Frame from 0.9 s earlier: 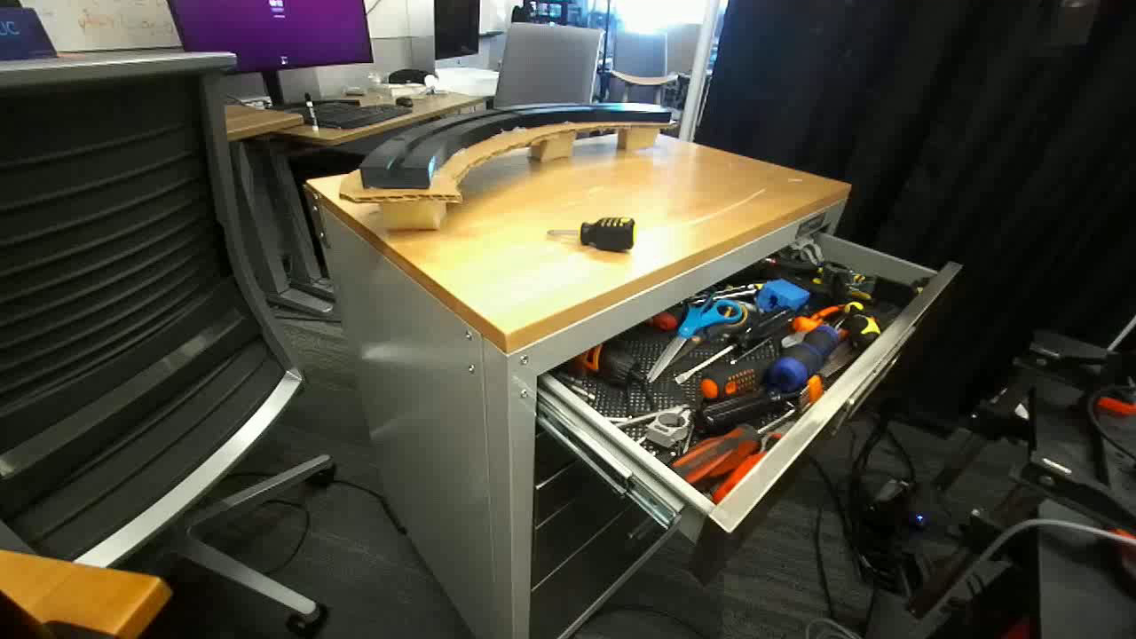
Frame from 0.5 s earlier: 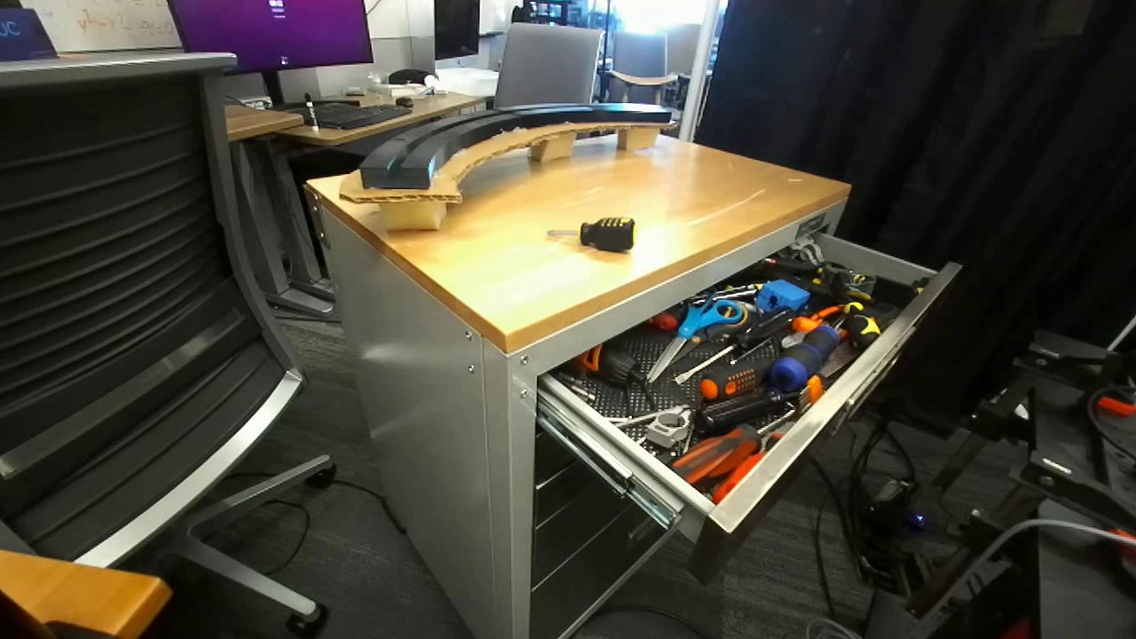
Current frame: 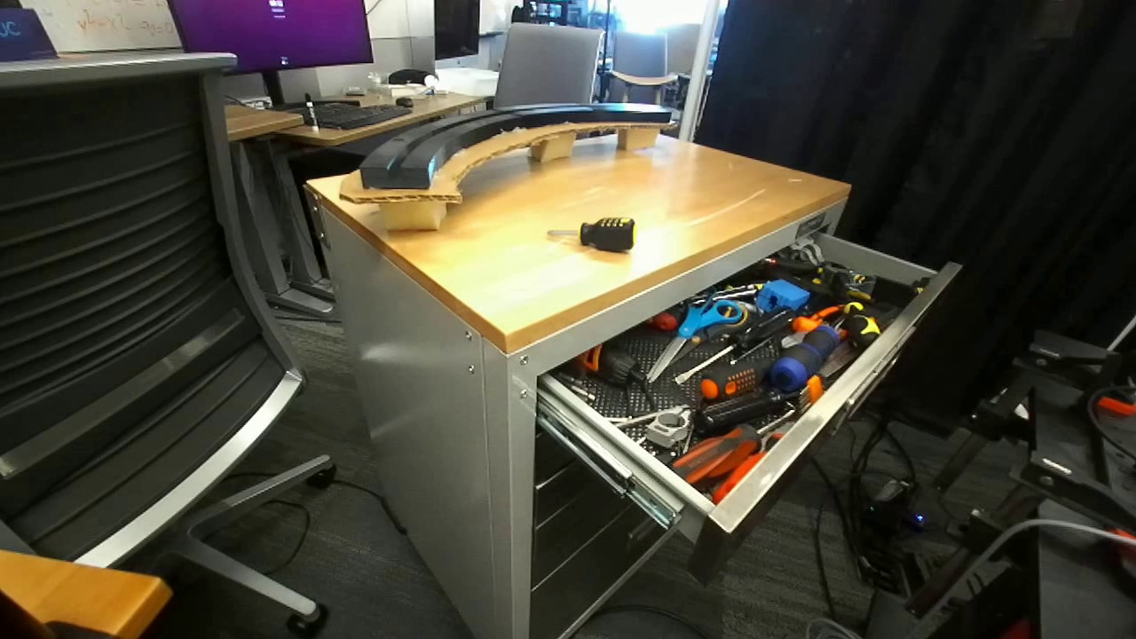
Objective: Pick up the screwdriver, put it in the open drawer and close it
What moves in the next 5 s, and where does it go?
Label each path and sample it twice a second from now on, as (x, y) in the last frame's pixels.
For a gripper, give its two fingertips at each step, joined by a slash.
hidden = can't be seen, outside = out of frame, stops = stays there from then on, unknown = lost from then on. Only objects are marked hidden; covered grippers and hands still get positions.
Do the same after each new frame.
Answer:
stubby black and yellow screwdriver: (602, 234) (602, 234) (605, 235) (610, 235) (625, 238) (696, 266) (721, 321) (701, 357) (701, 357) (694, 352) (680, 341)
metal tool drawer: (738, 375) (738, 375) (738, 375) (738, 375) (738, 375) (738, 375) (738, 375) (738, 375) (738, 375) (732, 372) (709, 361)
gripper: (1027, 50)/(1045, 43) (834, 91)/(858, 92) (678, 175)/(684, 191) (620, 225)/(613, 250) (634, 239)/(632, 251) (700, 262)/(713, 273) (748, 247)/(780, 265) (859, 285)/(880, 313) (964, 356)/(960, 377) (902, 372)/(895, 379) (848, 346)/(845, 349)

